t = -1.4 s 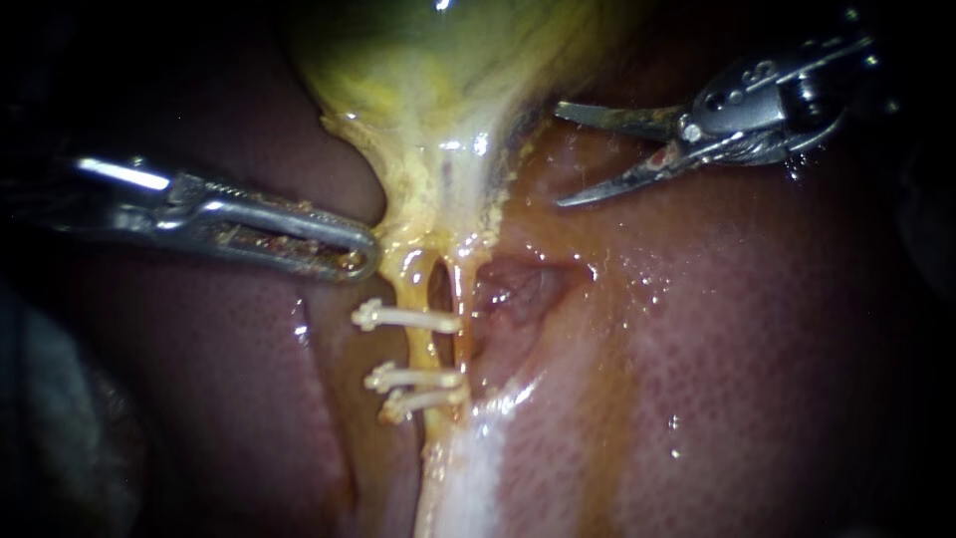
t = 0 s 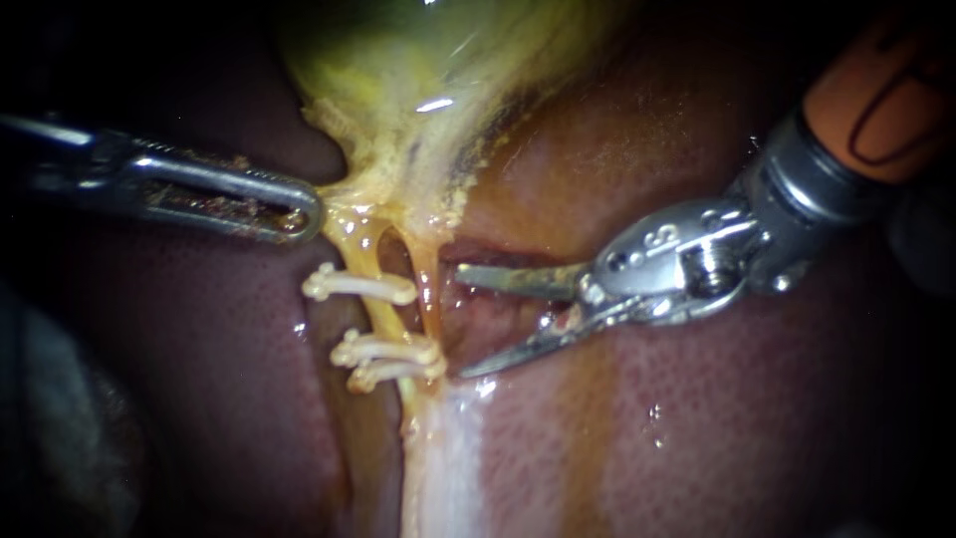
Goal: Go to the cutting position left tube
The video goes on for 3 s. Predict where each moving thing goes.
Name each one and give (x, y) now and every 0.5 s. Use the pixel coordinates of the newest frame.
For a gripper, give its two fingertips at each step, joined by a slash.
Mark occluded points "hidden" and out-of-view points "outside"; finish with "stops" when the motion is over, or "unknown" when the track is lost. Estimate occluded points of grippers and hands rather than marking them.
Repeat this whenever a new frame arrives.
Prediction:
right gripper: (456, 273)/(451, 374) (423, 297)/(417, 391) (416, 300)/(399, 388) (397, 305)/(373, 386) (321, 321)/(314, 396) (301, 303)/(288, 374) (288, 291)/(273, 360)

